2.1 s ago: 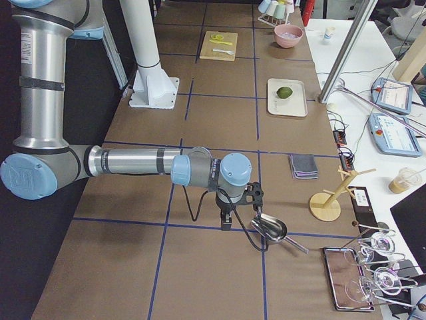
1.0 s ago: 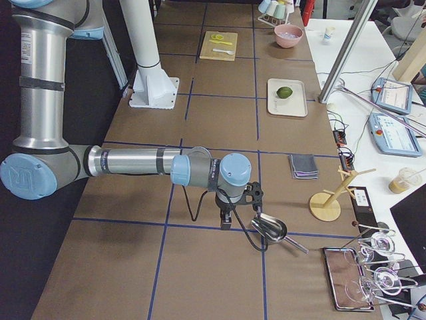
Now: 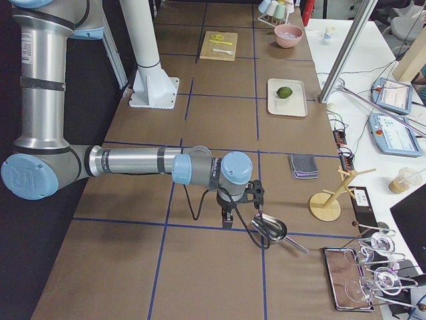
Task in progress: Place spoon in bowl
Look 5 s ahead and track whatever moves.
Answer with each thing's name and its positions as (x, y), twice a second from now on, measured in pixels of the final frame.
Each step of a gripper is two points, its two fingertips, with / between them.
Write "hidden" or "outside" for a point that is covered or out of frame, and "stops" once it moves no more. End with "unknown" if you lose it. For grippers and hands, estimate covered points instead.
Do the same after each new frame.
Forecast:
light green bowl: hidden hidden (224, 177) (224, 177) (224, 177) (226, 156) (228, 128) (230, 101) (231, 91) stops
robot's left gripper: outside outside outside outside outside outside outside outside outside (230, 2)/(227, 5) (232, 18)/(230, 23)
robot's right gripper: (224, 199)/(225, 222) (229, 183)/(230, 205) (228, 172)/(228, 190) (224, 179)/(224, 194) (224, 182)/(224, 188) (232, 158)/(232, 159) (229, 114)/(229, 115) (227, 98)/(227, 99) (228, 98)/(227, 99) (229, 91)/(226, 97) (236, 81)/(229, 95)

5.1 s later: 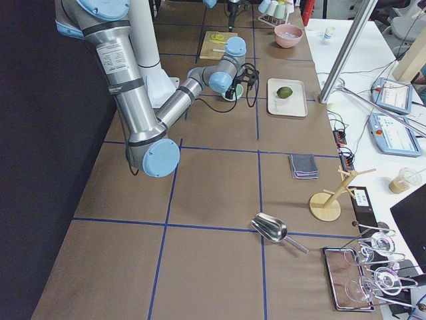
white plastic spoon: (224, 51) (224, 51) (224, 51) (224, 51) (224, 51) (224, 51) (224, 51) (227, 54) (227, 62) (227, 69) (227, 76)
robot's left gripper: (232, 24)/(230, 29) (227, 43)/(224, 49) (226, 46)/(222, 51) (225, 47)/(222, 52) (225, 48)/(222, 52) (224, 50)/(223, 51) (224, 50)/(224, 51) (227, 53)/(226, 55) (226, 61)/(225, 62) (228, 68)/(227, 70) (227, 77)/(226, 78)
robot's right gripper: (238, 83)/(230, 97) (237, 104)/(231, 120) (234, 110)/(228, 127) (234, 110)/(228, 127) (234, 110)/(228, 127) (234, 110)/(228, 126) (234, 110)/(228, 126) (234, 117)/(228, 133) (232, 127)/(227, 144) (231, 131)/(227, 148) (231, 131)/(227, 148)

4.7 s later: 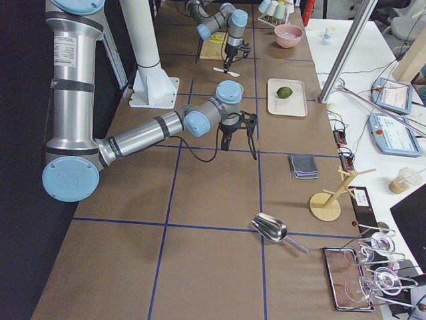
white plastic spoon: (227, 72) (227, 77) (227, 83) (225, 88) stops
robot's left gripper: (227, 71)/(226, 72) (227, 80)/(226, 81) (230, 86)/(229, 88) (235, 78)/(231, 85) (239, 48)/(234, 55) (245, 15)/(239, 21) outside outside outside stops
robot's right gripper: (231, 131)/(227, 149) (231, 131)/(227, 148) (231, 132)/(227, 149) (231, 132)/(227, 150) (233, 148)/(231, 166) (234, 174)/(235, 194) (229, 185)/(233, 207) (229, 191)/(232, 213) (235, 191)/(238, 213) (235, 192)/(237, 214) (230, 200)/(231, 222)

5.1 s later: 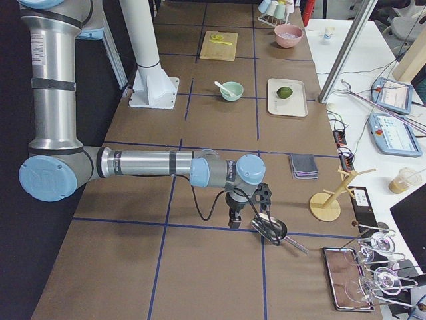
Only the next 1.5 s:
robot's right gripper: (230, 201)/(231, 223) (230, 201)/(232, 223) (232, 197)/(235, 219) (236, 187)/(241, 209)

